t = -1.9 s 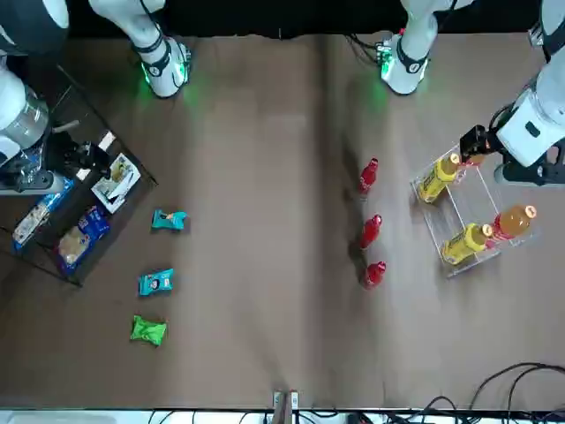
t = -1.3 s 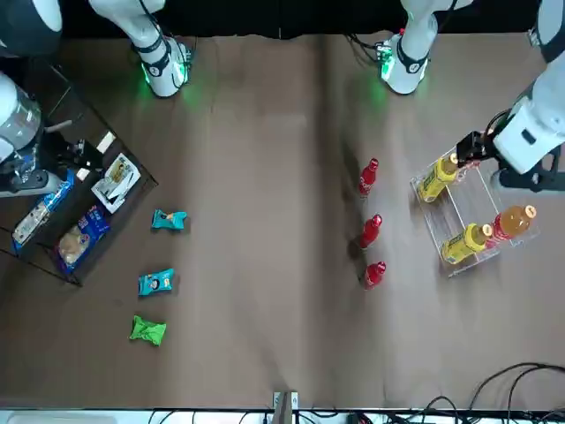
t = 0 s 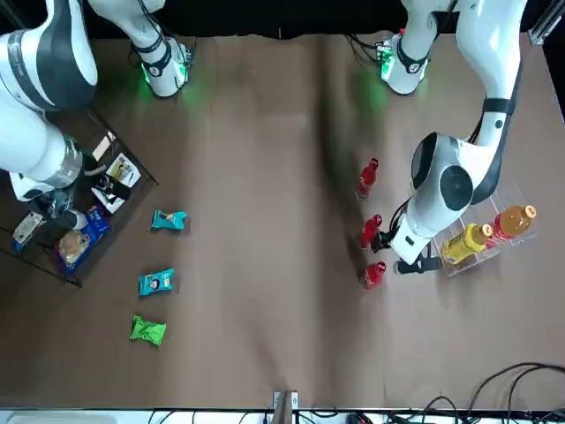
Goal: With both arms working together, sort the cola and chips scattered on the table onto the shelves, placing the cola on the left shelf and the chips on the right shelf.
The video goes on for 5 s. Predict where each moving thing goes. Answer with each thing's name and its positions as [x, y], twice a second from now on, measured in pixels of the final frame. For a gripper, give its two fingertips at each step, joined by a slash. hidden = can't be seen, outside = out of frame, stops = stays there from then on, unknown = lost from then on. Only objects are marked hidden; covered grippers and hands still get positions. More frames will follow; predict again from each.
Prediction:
teal chips packet: [169, 220] [169, 220] [169, 220] [169, 220] [169, 220] [169, 220] [168, 223] [154, 221] [107, 182] [48, 112] [46, 117]
red cola bottle: [373, 275] [373, 275] [373, 275] [373, 275] [373, 275] [373, 275] [373, 276] [374, 276] [415, 256] [481, 203] [493, 184]
left gripper: [124, 200]/[131, 188] [125, 236]/[136, 225] [135, 238]/[144, 224] [146, 237]/[153, 220] [157, 237]/[162, 216] [160, 234]/[164, 215] [163, 229]/[164, 220] [154, 226]/[151, 218] [112, 193]/[106, 185] [49, 124]/[47, 116] [43, 129]/[43, 120]
right gripper: [372, 239]/[378, 253] [369, 251]/[379, 263] [369, 254]/[380, 266] [368, 256]/[381, 269] [368, 259]/[382, 271] [368, 260]/[382, 271] [371, 263]/[380, 271] [372, 265]/[381, 273] [415, 243]/[425, 252] [487, 189]/[494, 198] [502, 169]/[507, 179]

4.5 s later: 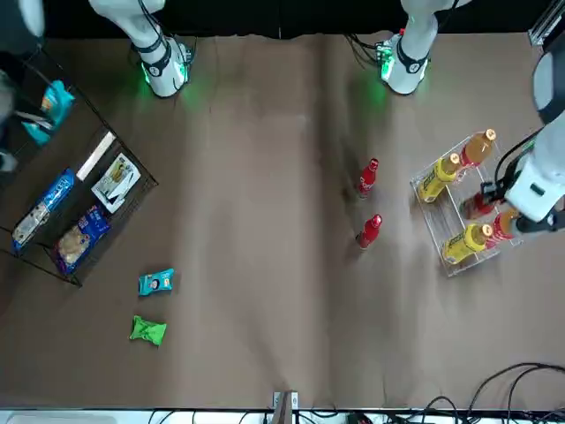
teal chips packet: [49, 112] [46, 117] [43, 121] [40, 125] [39, 125] [39, 125] [39, 125] [39, 125] [39, 125] [39, 125] hidden
teal chips packet: [156, 282] [156, 282] [156, 282] [156, 282] [156, 282] [156, 282] [156, 282] [156, 282] [155, 283] [150, 280] [82, 227]
red cola bottle: [480, 204] [492, 185] [504, 166] [512, 148] [507, 136] [505, 134] [503, 134] [502, 135] [503, 131] [504, 128] hidden
left gripper: [49, 124]/[48, 116] [44, 129]/[43, 119] [38, 134]/[38, 123] [40, 145]/[41, 133] [72, 186]/[77, 173] [117, 260]/[128, 245] [143, 298]/[149, 281] [155, 301]/[155, 278] [155, 298]/[154, 281] [152, 291]/[148, 280] [88, 238]/[83, 228]
right gripper: [486, 190]/[493, 200] [501, 170]/[506, 180] [515, 150]/[520, 161] [525, 132]/[530, 143] [518, 121]/[524, 131] [516, 117]/[523, 128] [513, 117]/[521, 128] [510, 118]/[519, 130] [485, 135]/[492, 148] [457, 154]/[463, 168] [392, 197]/[400, 210]

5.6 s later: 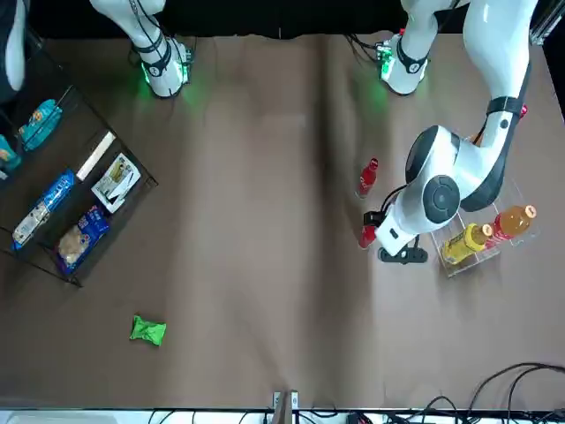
teal chips packet: [39, 125] [39, 125] [39, 125] [45, 119] [51, 114] [53, 115] [49, 110] [49, 110] hidden [49, 110] [49, 110]
teal chips packet: [2, 155] hidden [2, 154] [8, 157] [14, 154] [15, 151] [12, 148] [12, 147] hidden [11, 147] [11, 147]
red cola bottle: [370, 231] [370, 231] [370, 231] [370, 231] [371, 233] [392, 234] [453, 199] [499, 171] [518, 156] [518, 163] [516, 162]
left gripper: [5, 176]/[1, 167] outside [7, 159]/[4, 149] [20, 158]/[18, 149] [29, 156]/[27, 146] [25, 158]/[25, 145] [17, 162]/[15, 144] [30, 188]/[34, 177] [76, 254]/[87, 241] [117, 310]/[130, 301] [129, 338]/[140, 319]
right gripper: [365, 217]/[380, 229] [365, 220]/[380, 230] [365, 218]/[380, 228] [367, 218]/[379, 226] [370, 219]/[379, 226] [392, 217]/[402, 226] [459, 180]/[467, 189] [515, 149]/[522, 158] [537, 133]/[543, 144] [537, 142]/[544, 152] [532, 140]/[541, 153]

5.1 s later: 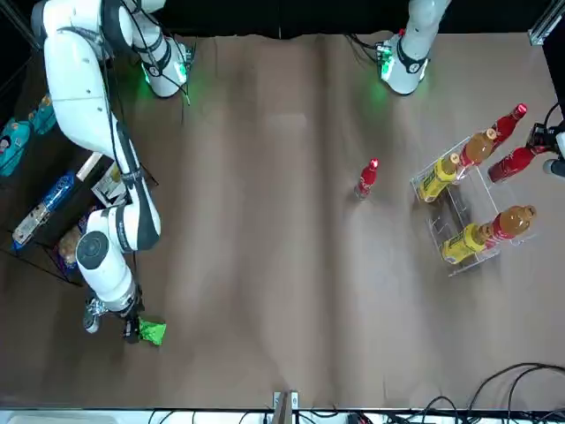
green chips packet: [148, 330] [148, 330] [150, 332] [149, 335] [139, 333] [90, 263] [15, 184] hidden hidden hidden hidden
red cola bottle: [367, 178] [367, 178] [367, 178] [367, 178] hidden hidden [367, 178] hidden hidden hidden [385, 186]
left gripper: [130, 342]/[141, 322] [132, 345]/[143, 323] [136, 346]/[143, 328] [136, 343]/[141, 334] [126, 342]/[132, 333] [78, 288]/[84, 277] outside outside outside outside outside
right gripper: [531, 140]/[540, 153] [506, 145]/[513, 159] [438, 158]/[444, 170] [370, 154]/[381, 166] [360, 147]/[373, 160] [355, 159]/[373, 169] [359, 165]/[377, 172] [362, 165]/[376, 171] [365, 165]/[374, 171] [365, 169]/[375, 176] [381, 171]/[391, 178]

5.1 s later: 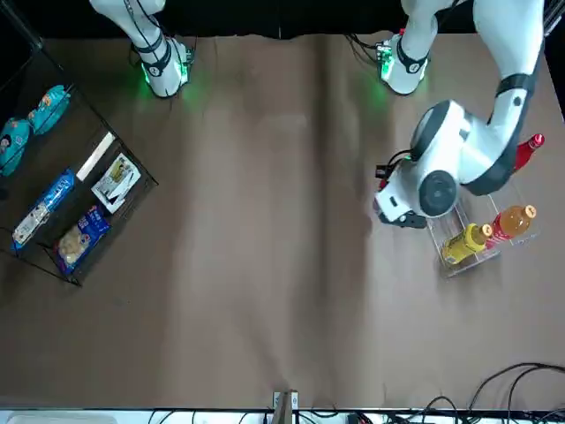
red cola bottle: [385, 186] [416, 191] [454, 188] [484, 173] [504, 185] [524, 200] [540, 211] [534, 203] [531, 199] hidden hidden
left gripper: outside [68, 204]/[72, 190] [101, 190]/[104, 176] [96, 162]/[100, 148] [91, 145]/[95, 132] [86, 130]/[91, 117] [80, 117]/[85, 105] [72, 119]/[77, 107] [72, 123]/[77, 110] [74, 125]/[78, 113] [75, 128]/[80, 116]
right gripper: [383, 171]/[393, 178] [418, 170]/[428, 178] [459, 158]/[469, 167] [496, 145]/[506, 154] [518, 160]/[527, 169] [538, 178]/[547, 187] [555, 191]/[563, 201] [549, 181]/[558, 191] [545, 179]/[555, 192] [521, 175]/[532, 187] [498, 170]/[508, 183]

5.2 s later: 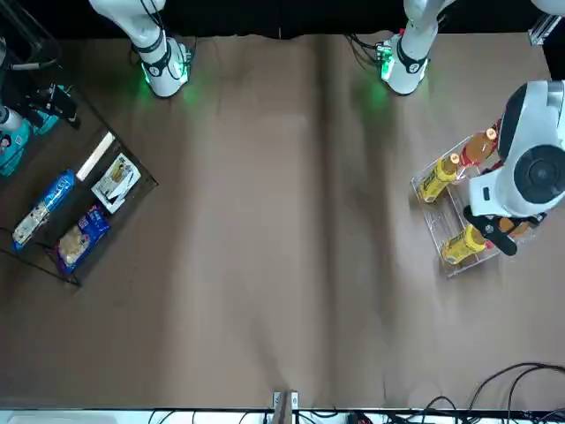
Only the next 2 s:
right gripper: [488, 169]/[499, 181] [464, 163]/[472, 176] [448, 152]/[455, 167] [472, 126]/[476, 142] [471, 124]/[475, 140]

